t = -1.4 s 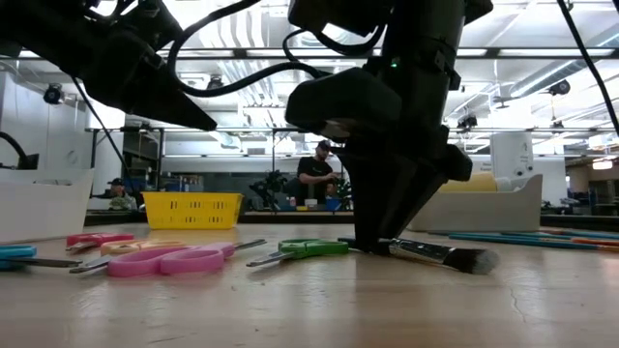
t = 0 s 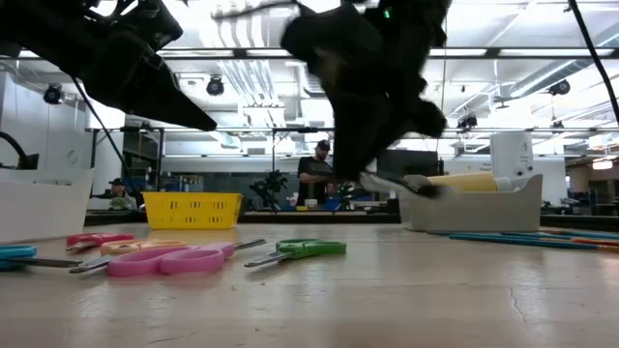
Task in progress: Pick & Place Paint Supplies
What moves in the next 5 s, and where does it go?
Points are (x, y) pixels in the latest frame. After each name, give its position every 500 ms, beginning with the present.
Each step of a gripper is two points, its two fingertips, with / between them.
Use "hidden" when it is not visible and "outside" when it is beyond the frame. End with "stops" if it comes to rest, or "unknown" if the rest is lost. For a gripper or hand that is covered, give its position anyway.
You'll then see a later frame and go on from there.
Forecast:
wide black paintbrush: (377, 183) (330, 196) (284, 210) (237, 223) (237, 228) (236, 233) stops
robot's left gripper: (215, 126)/(214, 126) (215, 127)/(214, 127) (212, 131)/(211, 131) (211, 132)/(210, 132) (210, 135)/(208, 136) (209, 136)/(208, 136) (209, 136)/(208, 136) (209, 136)/(208, 136) (208, 137)/(207, 138) stops
robot's right gripper: (337, 173)/(344, 175) (238, 136)/(245, 141) (235, 167)/(241, 172) (221, 204)/(227, 210) (223, 215)/(229, 221) (224, 216)/(231, 223) (220, 213)/(235, 227) (221, 181)/(234, 193) (252, 131)/(265, 138) (302, 42)/(310, 52) (374, 6)/(374, 21)

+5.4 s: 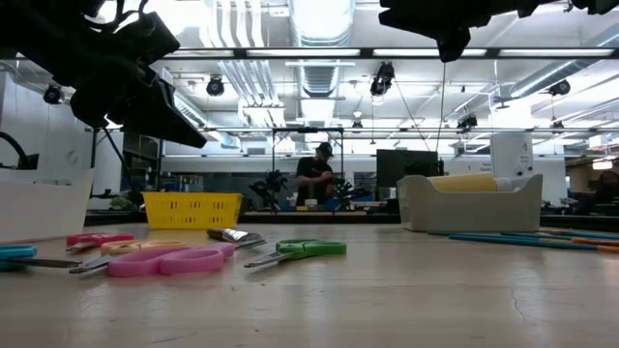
wide black paintbrush: (235, 236) (235, 236) (235, 236) (235, 236) (235, 236) (235, 236) (237, 236) (238, 236) (238, 229) (225, 200) (144, 135)
robot's left gripper: (205, 142)/(203, 143) (194, 156)/(192, 157) (191, 157)/(194, 152) (214, 158)/(223, 149) (223, 185)/(235, 179) (214, 220)/(227, 216) (217, 237)/(230, 232) (222, 240)/(225, 239) (221, 241)/(226, 239) (225, 199)/(230, 197) (161, 131)/(166, 129)

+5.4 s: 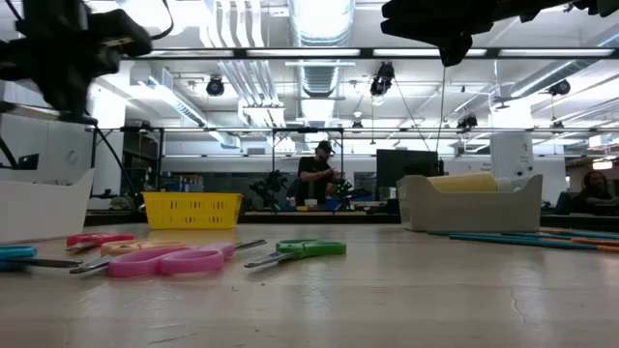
wide black paintbrush: (46, 114) (8, 149) hidden hidden hidden hidden hidden hidden hidden hidden hidden
robot's left gripper: (68, 121)/(74, 120) (4, 152)/(10, 153) (9, 174)/(15, 175) (14, 193)/(21, 193) (10, 206)/(17, 207) (11, 210)/(19, 211) (7, 209)/(25, 212) (17, 170)/(35, 173) (190, 120)/(198, 116) (271, 83)/(272, 79) (265, 99)/(266, 96)

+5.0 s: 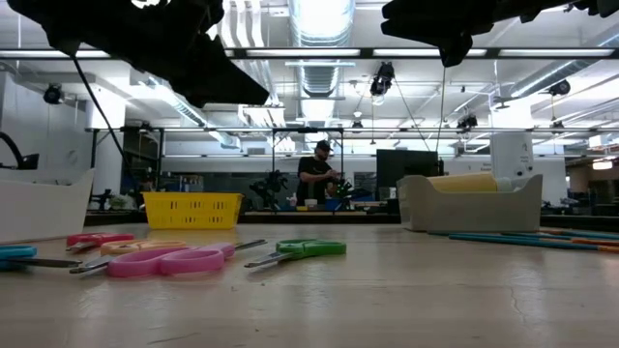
robot's left gripper: (265, 99)/(266, 96) (263, 104)/(264, 101) (263, 104)/(263, 101) (263, 104)/(263, 101) (262, 104)/(263, 101) (262, 105)/(263, 102) (256, 117)/(257, 115) (253, 122)/(253, 121) stops
robot's right gripper: (383, 16)/(382, 29) (383, 16)/(382, 29) (383, 16)/(382, 29) (384, 17)/(384, 35) (480, 124)/(488, 134) (504, 160)/(513, 167) (535, 229)/(540, 229) (529, 241)/(534, 239) (529, 247)/(534, 246) stops

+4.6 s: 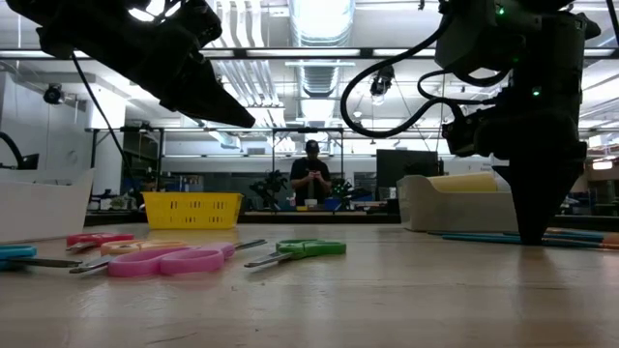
thin blue paintbrush: (533, 242) (532, 242) (458, 192) (342, 166) (283, 179) (268, 197) (286, 206) (287, 230) (288, 240) stops
robot's left gripper: (253, 123)/(253, 122) (253, 123)/(253, 121) (252, 124)/(252, 123) (251, 126)/(251, 125) (251, 126)/(251, 125) (248, 131)/(248, 130) (246, 133)/(246, 133) stops
robot's right gripper: (533, 248)/(533, 247) (527, 242)/(528, 242) (436, 186)/(437, 187) (321, 149)/(321, 151) (268, 166)/(269, 168) (260, 192)/(261, 193) (280, 193)/(281, 194) (284, 234)/(286, 235) (280, 237)/(281, 237) (270, 232)/(284, 238) (276, 212)/(293, 219)

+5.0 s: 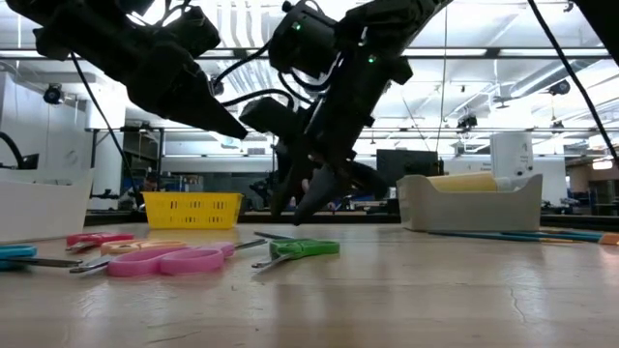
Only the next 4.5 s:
robot's left gripper: (245, 135)/(245, 134) (245, 135)/(245, 134) (245, 135)/(245, 134) (232, 152)/(231, 153) (231, 154)/(231, 152) (242, 124)/(249, 113) (268, 160)/(279, 152) (275, 204)/(288, 198) (268, 223)/(282, 217) (253, 242)/(266, 237)
robot's right gripper: (276, 212)/(293, 219) (313, 148)/(328, 158) (379, 104)/(390, 115) stops

